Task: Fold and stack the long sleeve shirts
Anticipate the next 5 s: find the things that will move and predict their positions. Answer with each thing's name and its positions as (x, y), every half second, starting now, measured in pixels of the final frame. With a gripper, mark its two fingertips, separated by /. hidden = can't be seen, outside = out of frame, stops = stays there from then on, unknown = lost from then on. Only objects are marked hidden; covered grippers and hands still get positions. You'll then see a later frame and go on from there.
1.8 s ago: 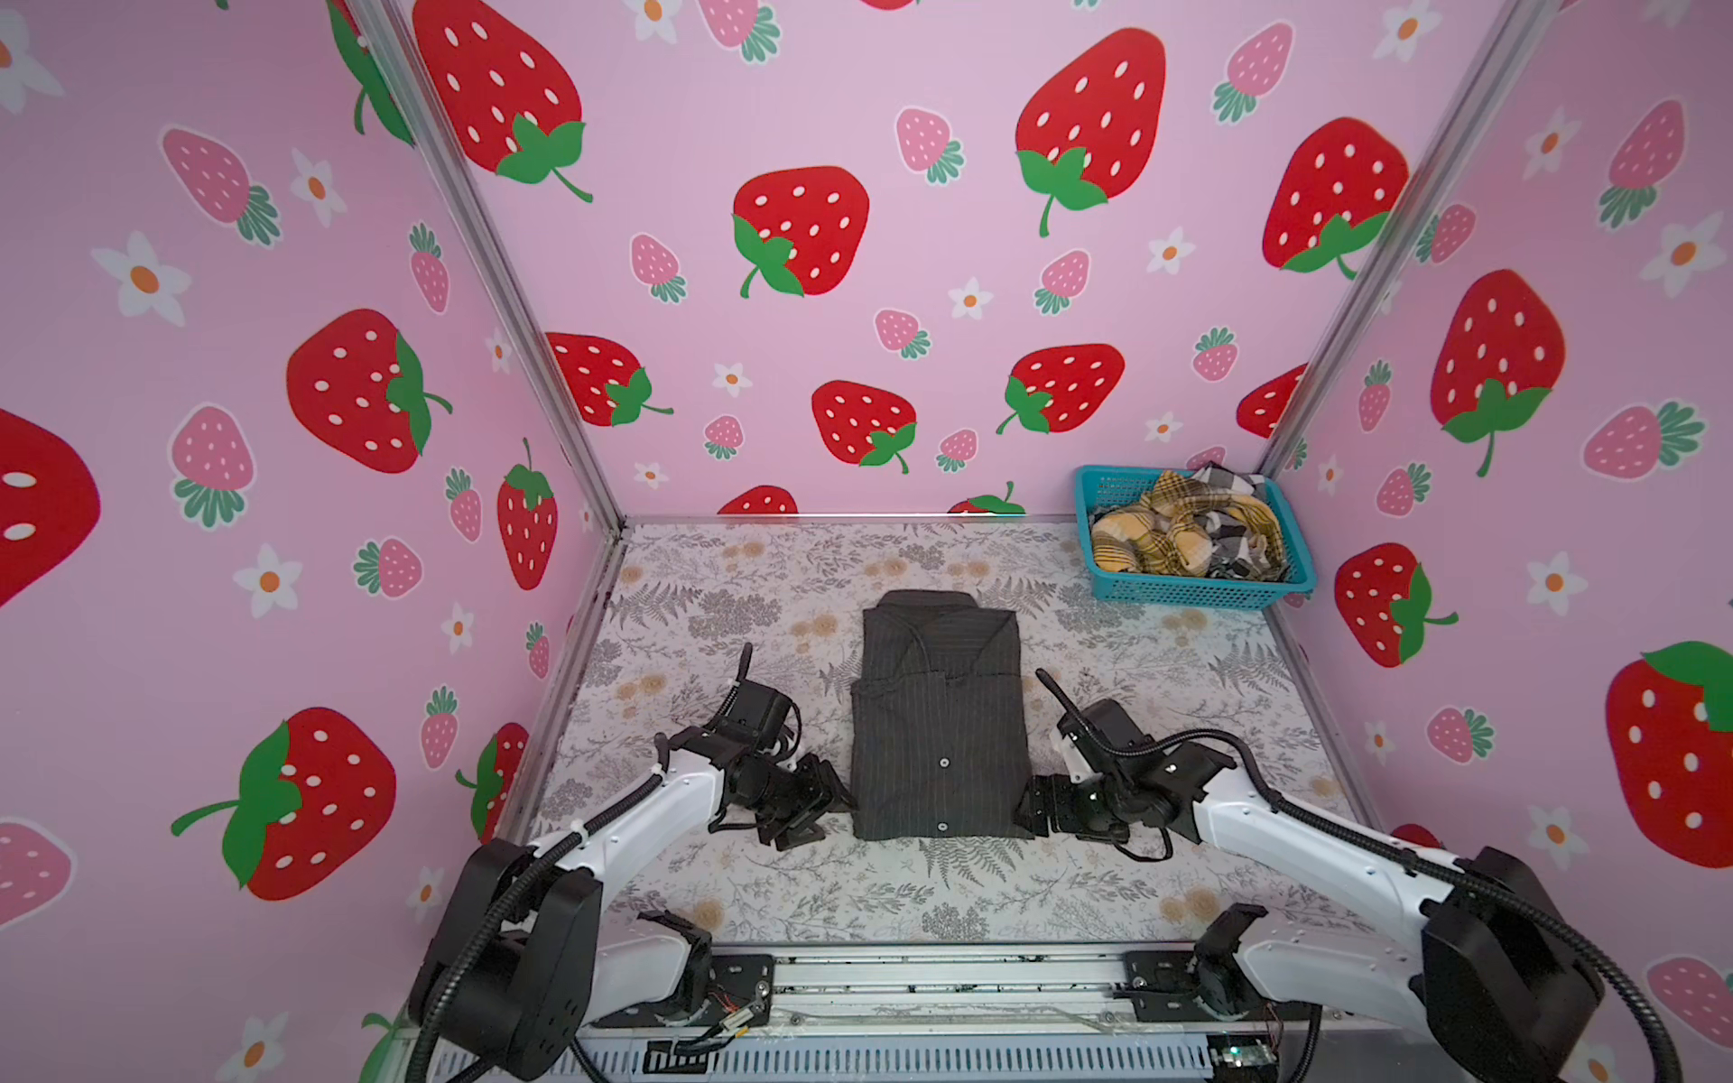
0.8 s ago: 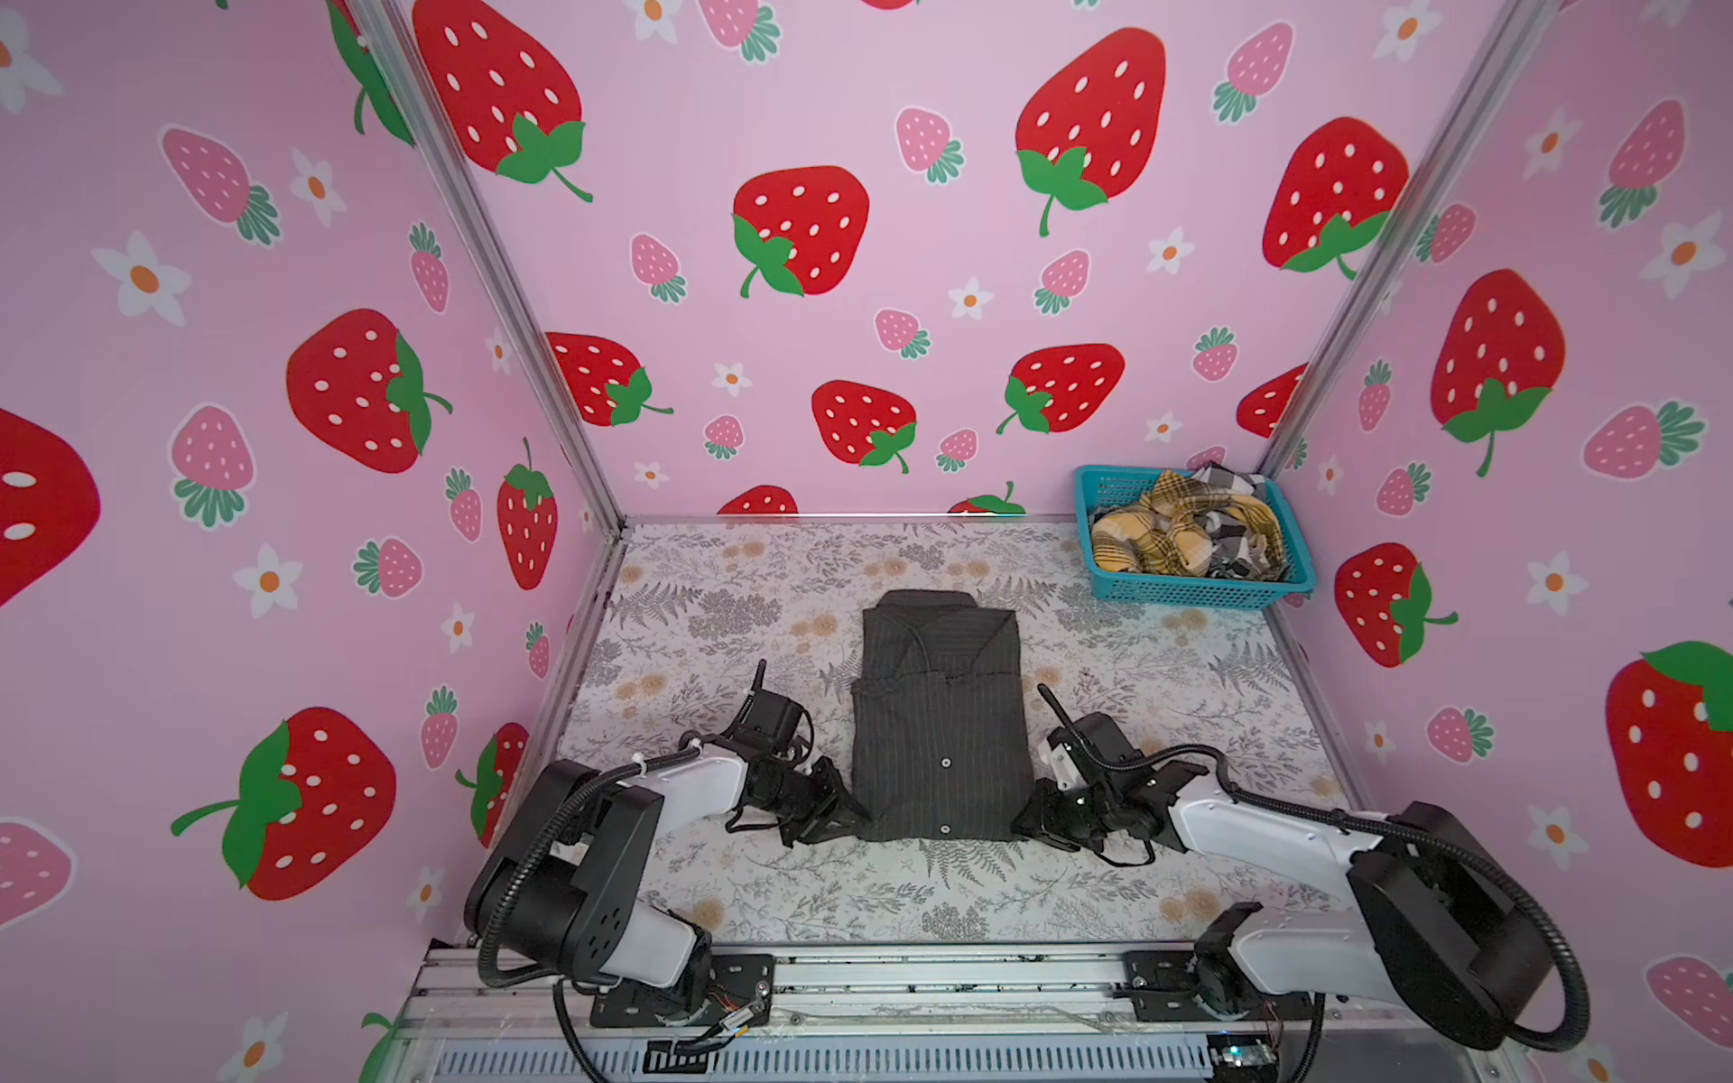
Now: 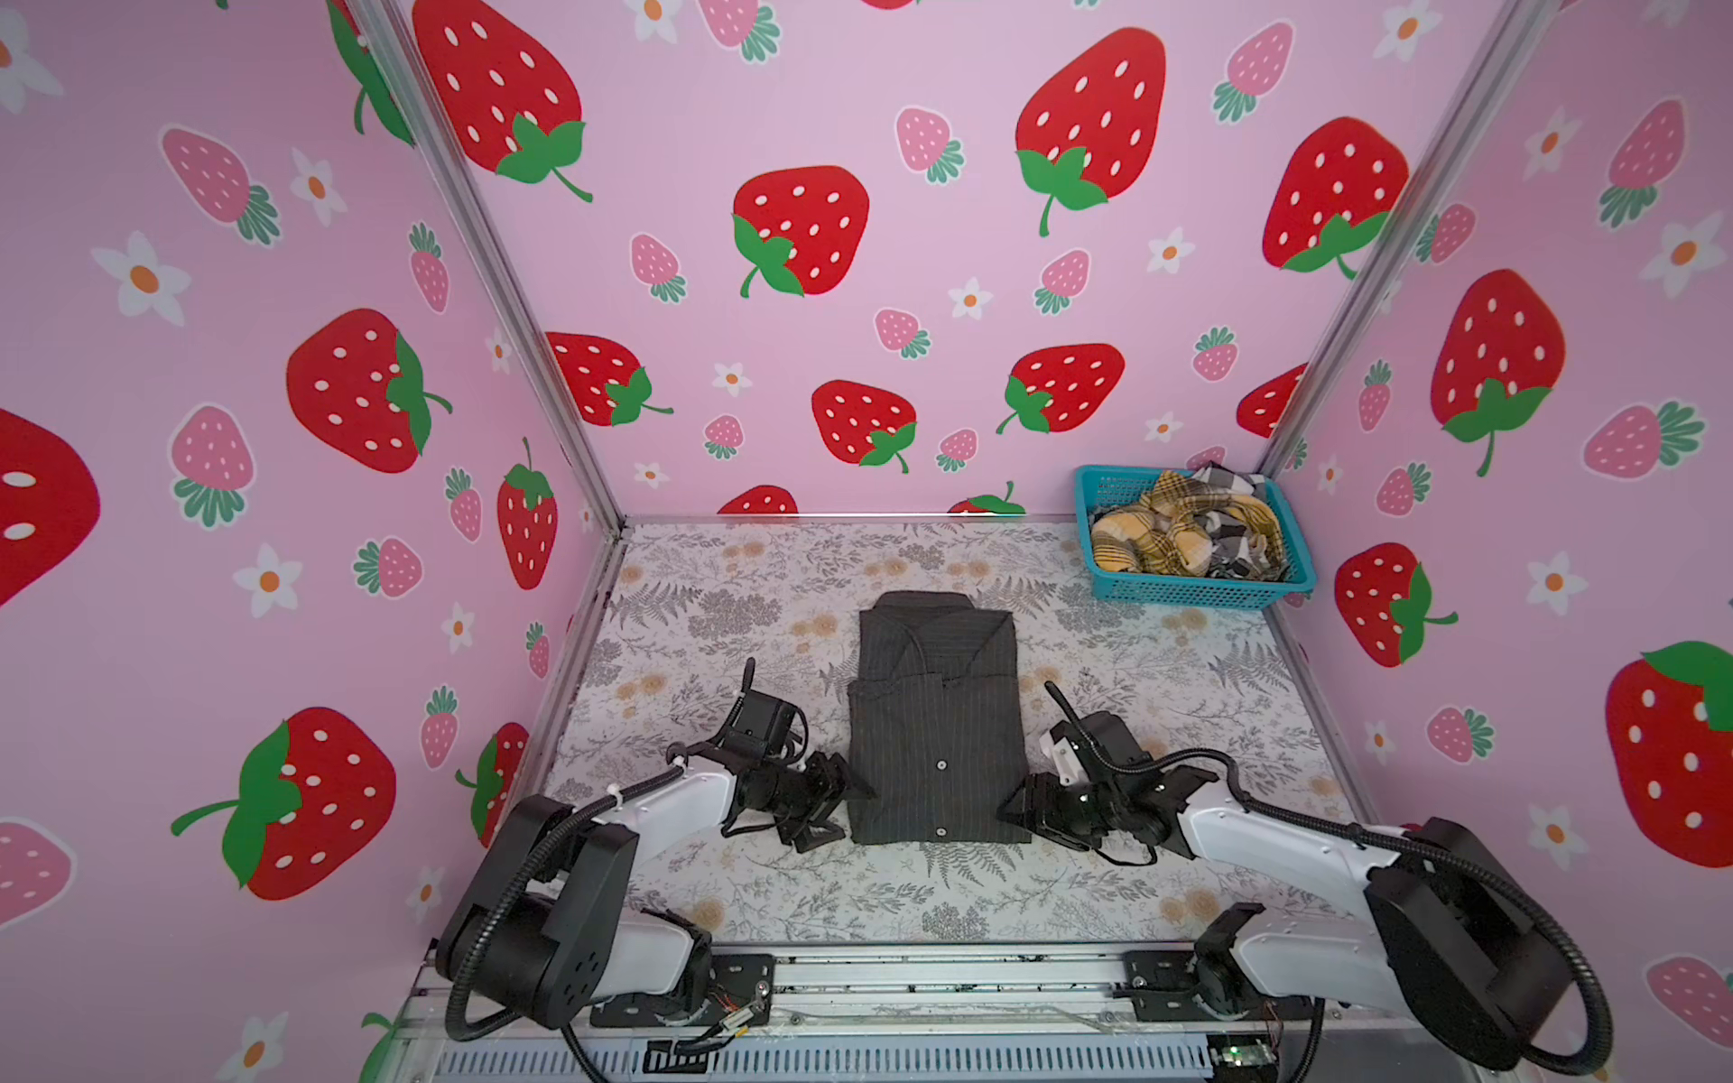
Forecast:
dark grey pinstriped shirt: (937, 723) (938, 727) (939, 730) (937, 738) (933, 750) (936, 738) (930, 760) (936, 743) (946, 715) stops
left gripper: (877, 796)/(845, 837) (871, 808)/(851, 833) (865, 821)/(857, 829) (859, 827)/(854, 833) (856, 839)/(851, 845) (862, 805)/(857, 811) (851, 831)/(845, 836) (864, 764)/(858, 770) (884, 669)/(879, 677) (879, 601)/(856, 629) (876, 609)/(841, 644)
right gripper: (999, 804)/(1015, 828) (1004, 812)/(1015, 828) (1009, 819)/(1015, 828) (1012, 823)/(1015, 831) (1015, 830)/(1018, 838) (1015, 807)/(1020, 815) (1018, 821)/(1021, 829) (1015, 756)/(1019, 764) (1011, 670)/(1016, 676) (992, 618)/(994, 636) (993, 609)/(991, 635)

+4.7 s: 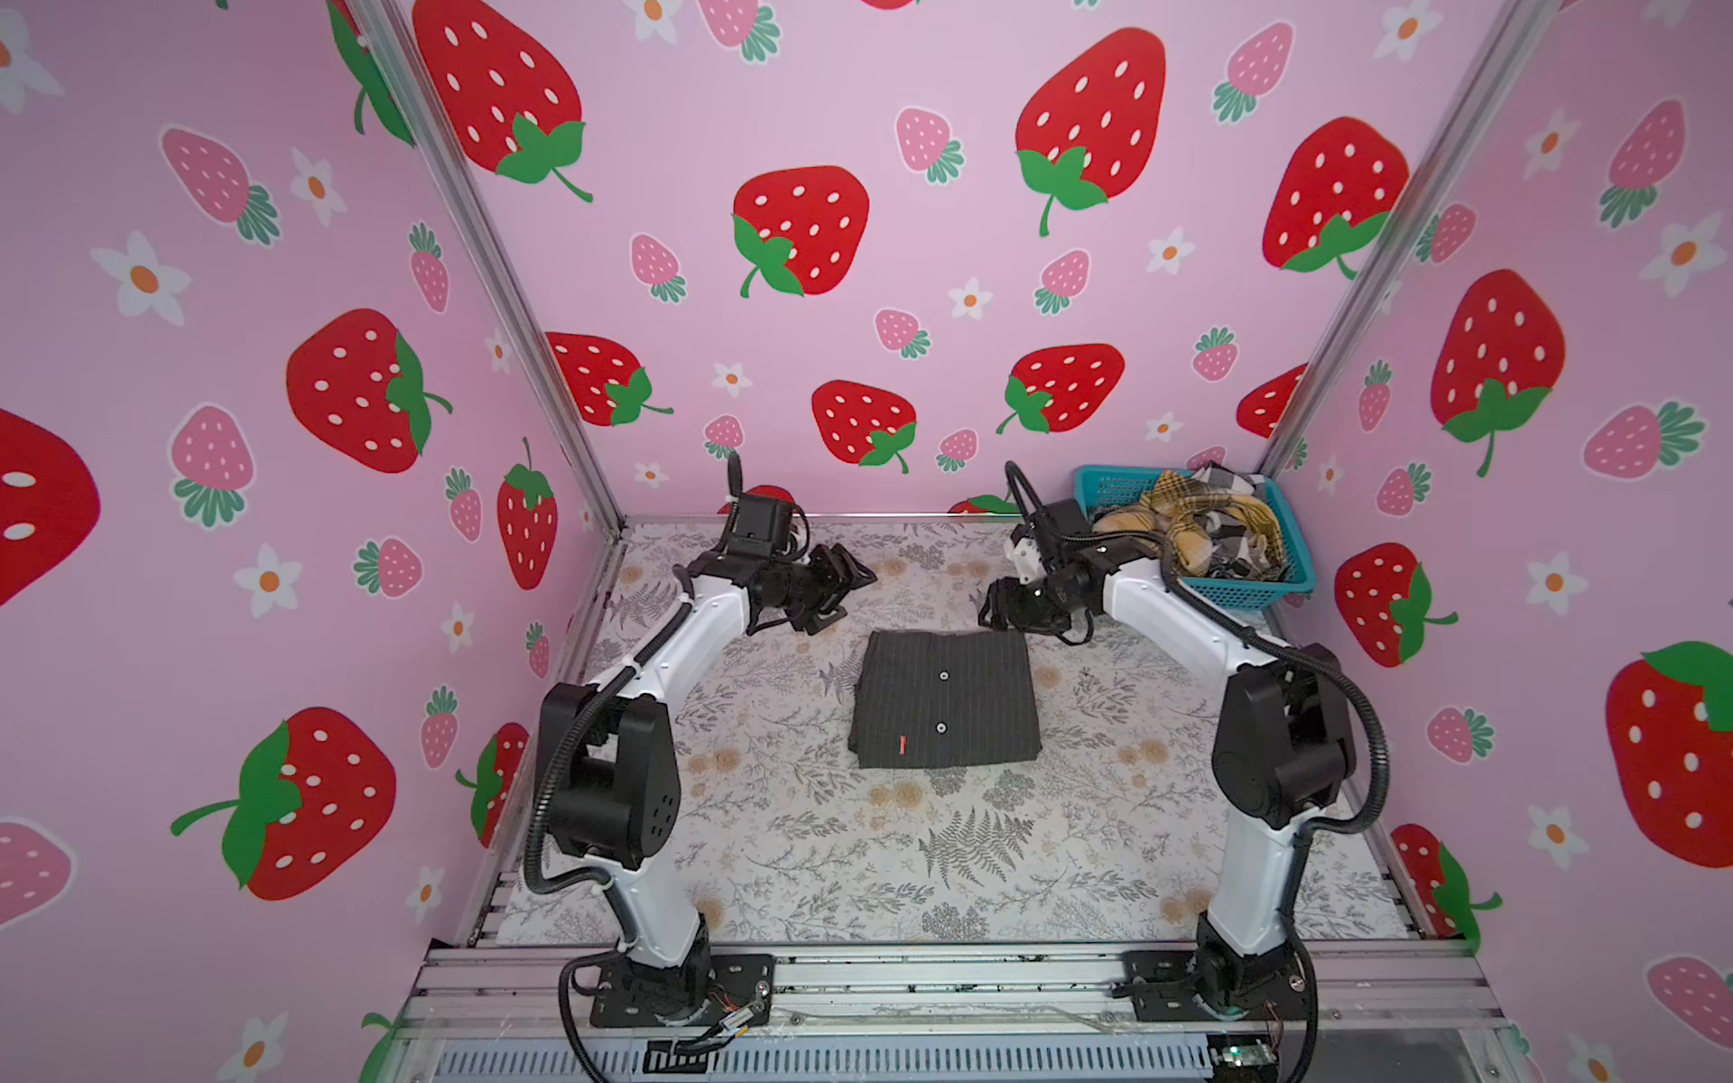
left gripper: (875, 577)/(842, 615) (877, 631)/(839, 663) (880, 631)/(872, 639) (861, 637)/(850, 650) (843, 643)/(828, 662) (833, 660)/(813, 686) (836, 691)/(806, 728) (843, 695)/(813, 738) (834, 700)/(802, 747) (838, 695)/(807, 741) (856, 684)/(827, 726)
right gripper: (983, 601)/(983, 625) (999, 615)/(996, 642) (1002, 631)/(1005, 642) (986, 629)/(989, 640) (971, 627)/(973, 638) (961, 632)/(965, 648) (959, 649)/(966, 676) (936, 653)/(944, 683) (957, 644)/(965, 674) (981, 653)/(989, 684) (979, 667)/(987, 699)

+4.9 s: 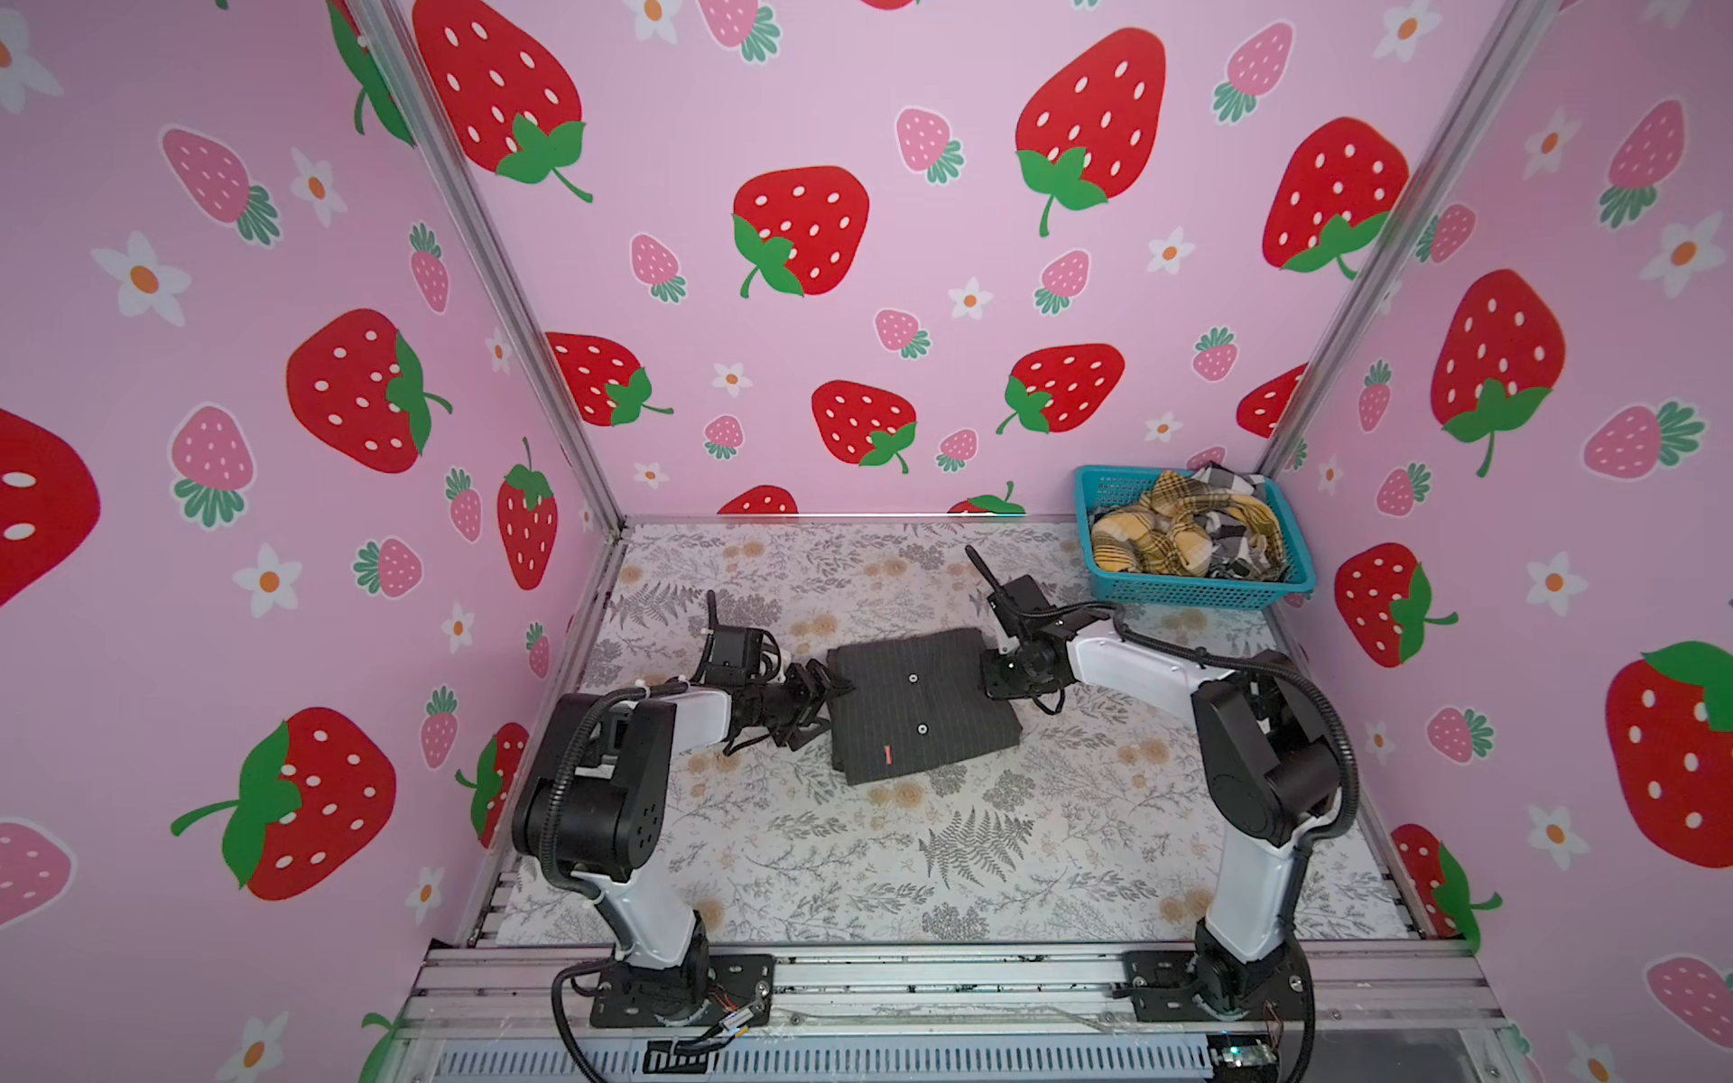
dark grey pinstriped shirt: (921, 707) (915, 699) (915, 696) (915, 694) (887, 699) (770, 713) (712, 723) (834, 725) (862, 731) (846, 734) (849, 738)
left gripper: (853, 685)/(826, 728) (864, 680)/(831, 720) (870, 667)/(836, 716) (878, 679)/(849, 709) (852, 691)/(837, 703) (766, 685)/(756, 691) (775, 678)/(767, 684) (1015, 681)/(1006, 690) (916, 677)/(899, 690) (796, 690)/(760, 725) (795, 716)/(758, 757)
right gripper: (980, 666)/(988, 699) (975, 669)/(983, 701) (975, 667)/(981, 699) (975, 666)/(980, 699) (991, 648)/(994, 681) (1009, 652)/(1013, 684) (1041, 661)/(1046, 693) (1101, 661)/(1106, 693) (1021, 700)/(1025, 731) (923, 718)/(932, 750) (907, 727)/(916, 760)

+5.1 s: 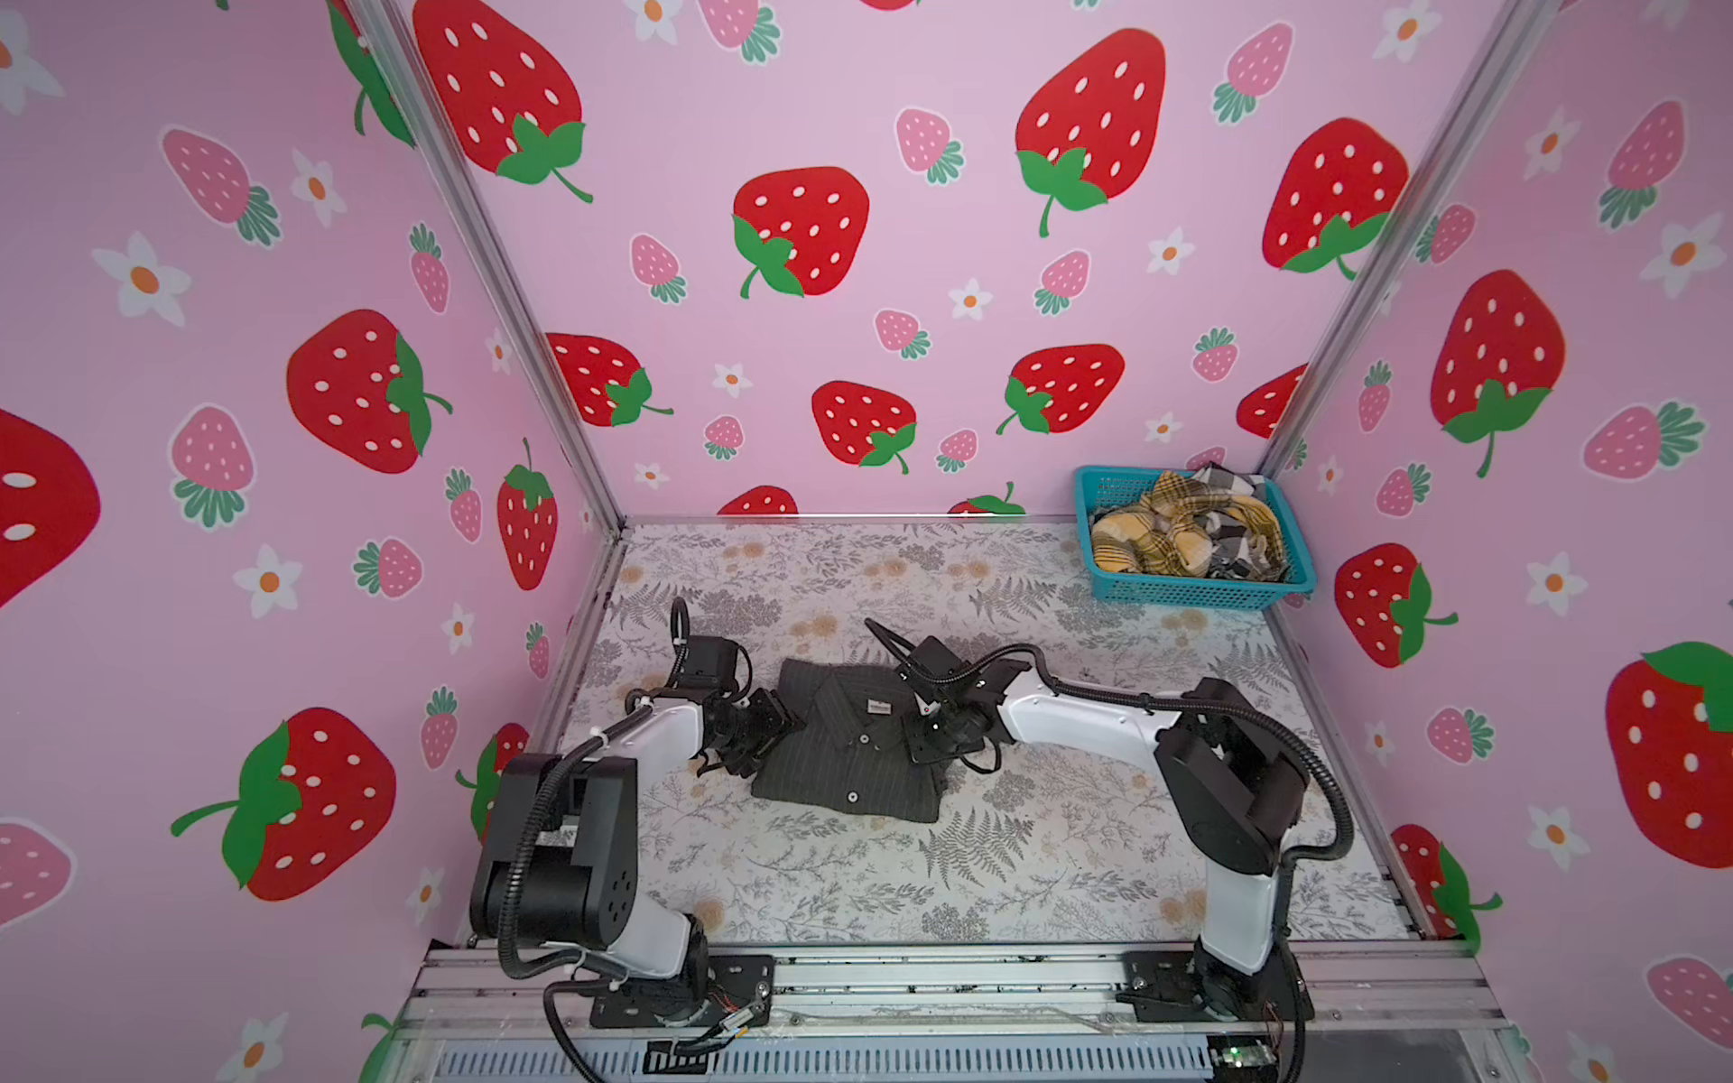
left gripper: (796, 723)/(761, 764) (798, 728)/(764, 770) (798, 729)/(764, 775) (796, 732)/(764, 777) (794, 727)/(764, 769) (788, 712)/(764, 750) (786, 716)/(767, 748) (775, 714)/(758, 741) (784, 715)/(761, 741) (792, 727)/(771, 751) (808, 703)/(774, 726)
right gripper: (907, 731)/(915, 764) (931, 728)/(939, 760) (940, 739)/(946, 767) (929, 756)/(937, 775) (925, 737)/(934, 752) (937, 688)/(945, 707) (933, 688)/(941, 707) (935, 678)/(945, 703) (937, 702)/(949, 734) (940, 716)/(952, 749) (940, 699)/(950, 731)

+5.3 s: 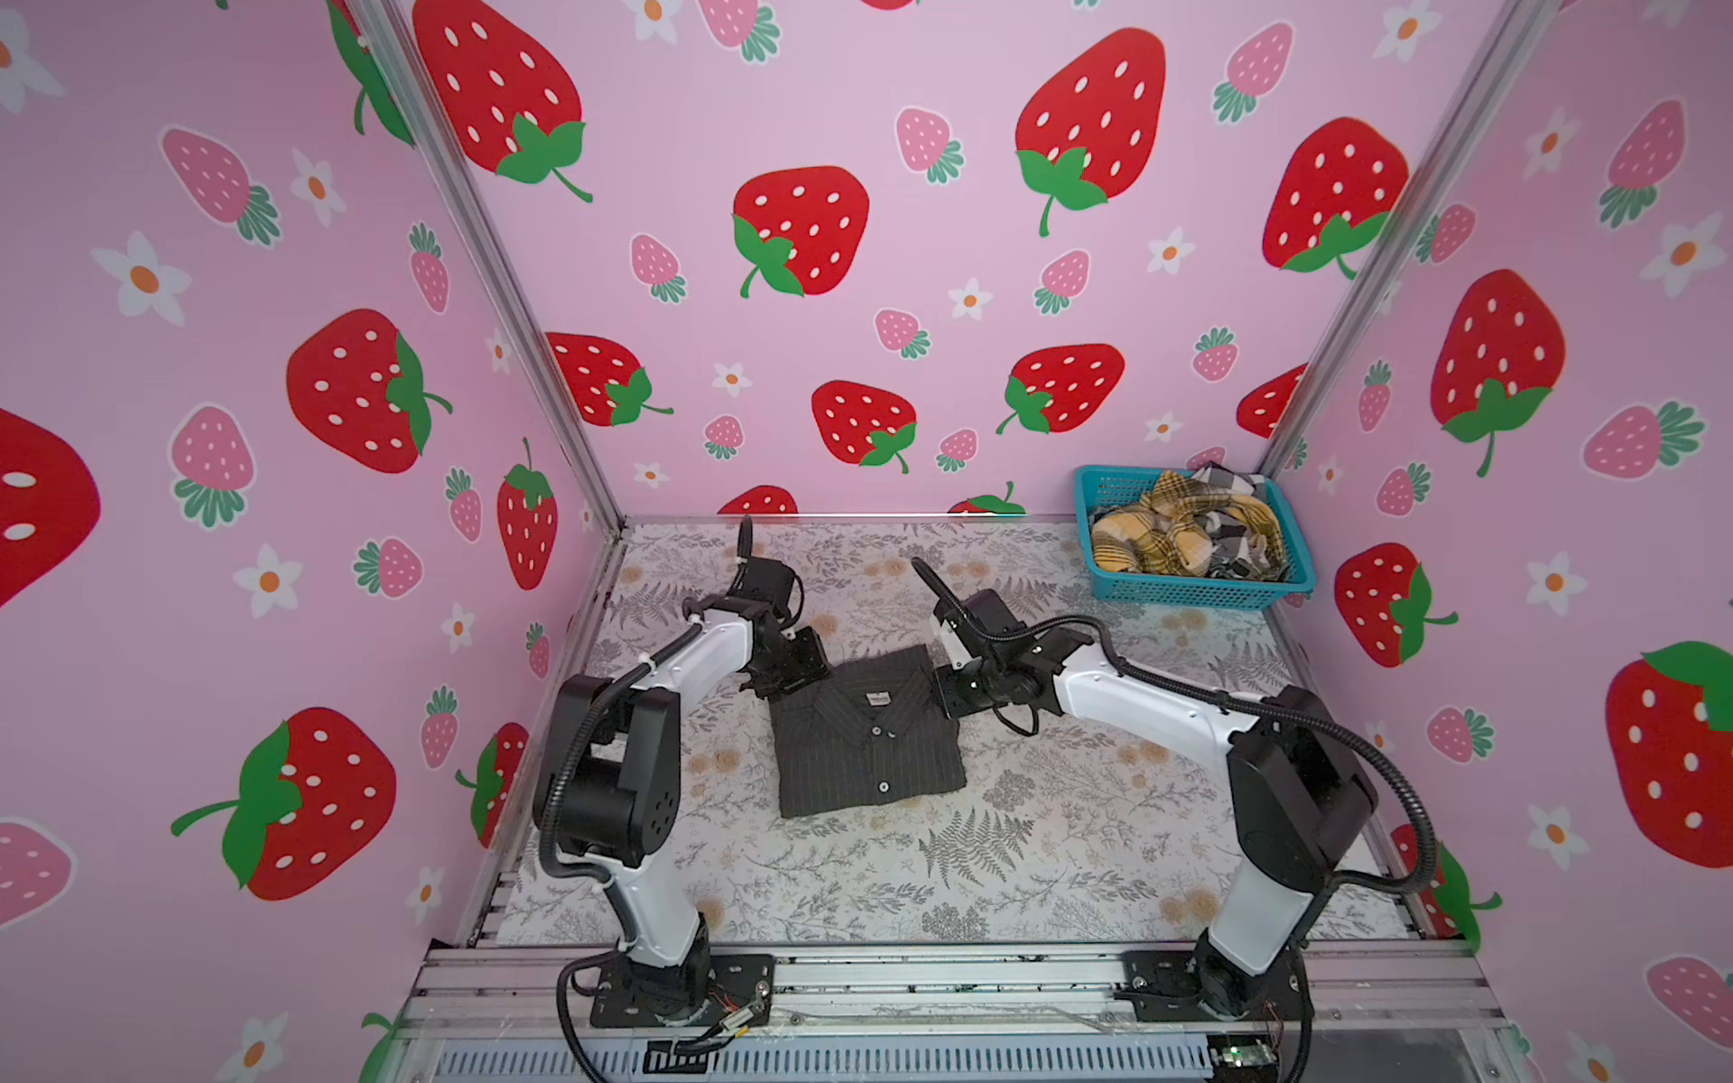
left gripper: (826, 671)/(777, 696) (825, 664)/(776, 688) (824, 657)/(775, 680) (823, 650)/(774, 671) (817, 663)/(769, 683) (810, 678)/(765, 702) (792, 690)/(751, 717) (766, 699)/(730, 727) (759, 719)/(719, 769) (771, 736)/(739, 782) (777, 724)/(751, 754)
right gripper: (937, 685)/(948, 717) (935, 690)/(946, 723) (933, 696)/(944, 728) (931, 701)/(942, 734) (922, 697)/(935, 728) (908, 686)/(920, 716) (905, 666)/(919, 697) (911, 643)/(929, 676) (928, 687)/(942, 721) (936, 696)/(947, 729) (939, 696)/(950, 728)

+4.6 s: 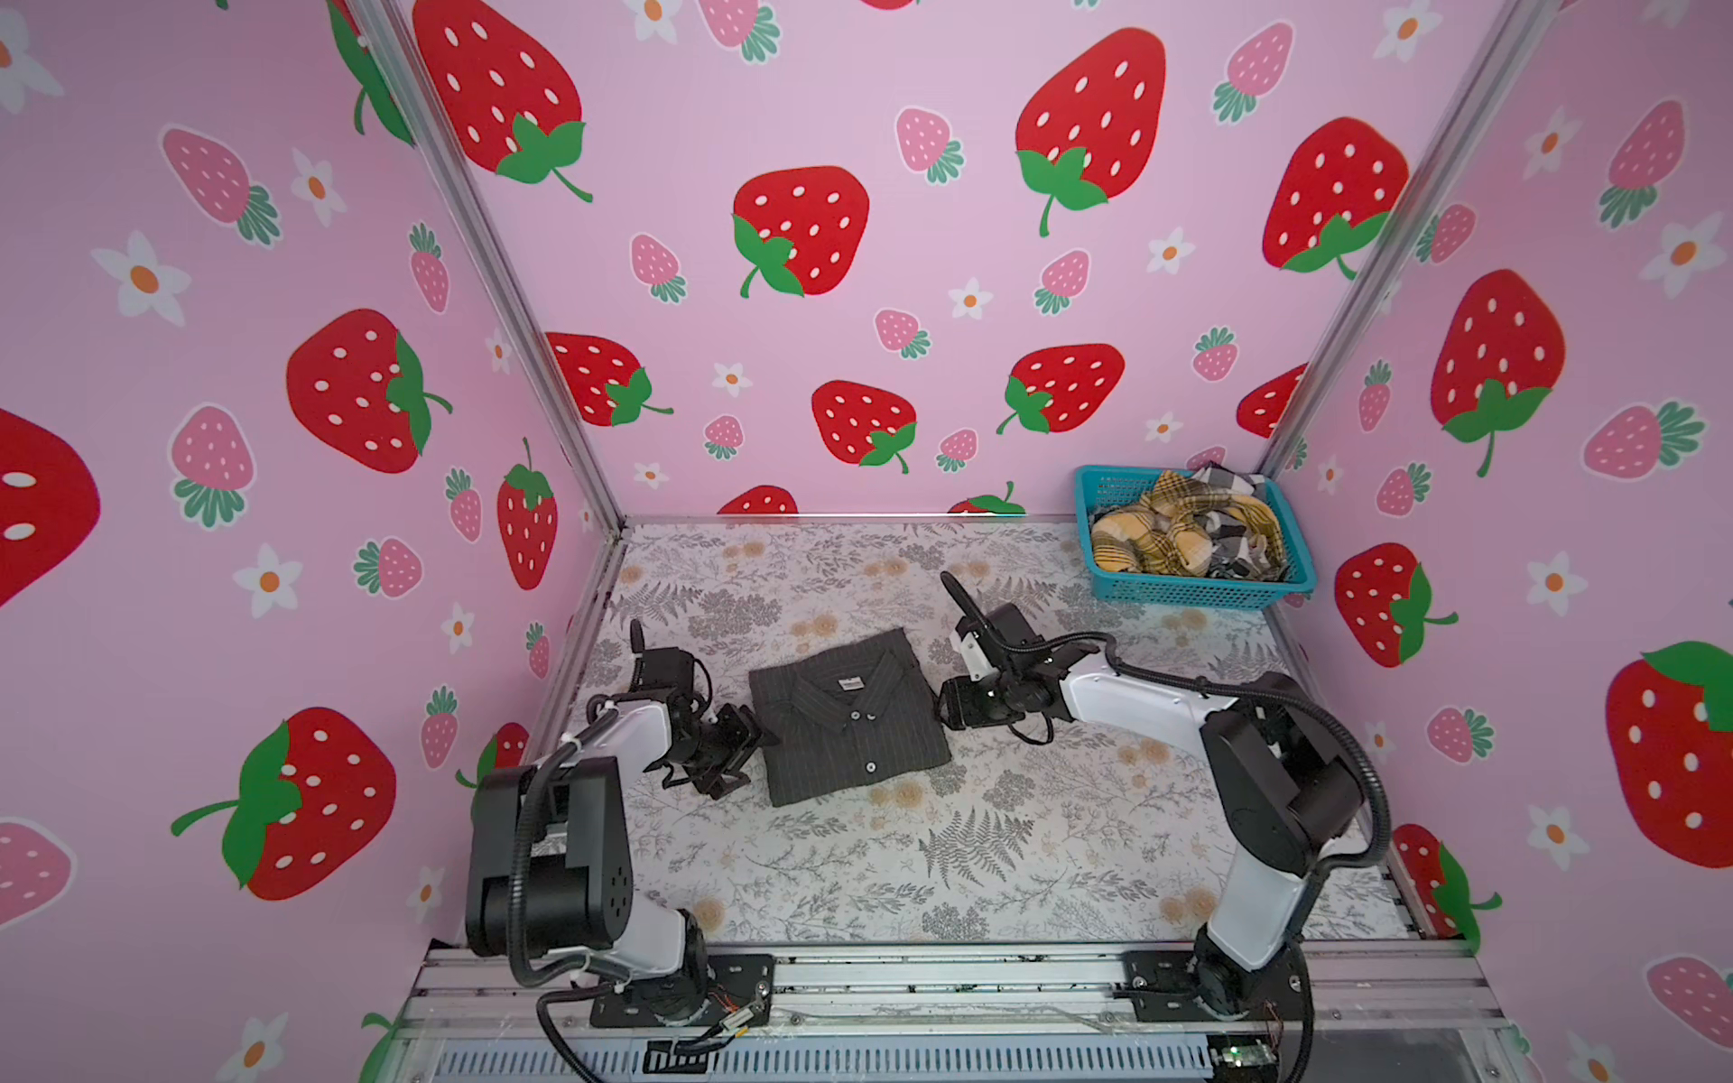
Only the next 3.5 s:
dark grey pinstriped shirt: (848, 717) (848, 717) (831, 712) (685, 674) (666, 655) stops
left gripper: (774, 739)/(745, 782) (777, 720)/(753, 747) (761, 712)/(750, 723) (647, 658)/(636, 663) (639, 637)/(629, 642) (646, 622)/(617, 637) (683, 634)/(649, 651) (735, 663)/(712, 671)
right gripper: (937, 696)/(948, 728) (940, 696)/(950, 728) (948, 699)/(964, 726) (964, 731)/(983, 761) (966, 719)/(985, 747) (1032, 653)/(1041, 691) (1095, 620)/(1095, 664) (1129, 634)/(1123, 675)

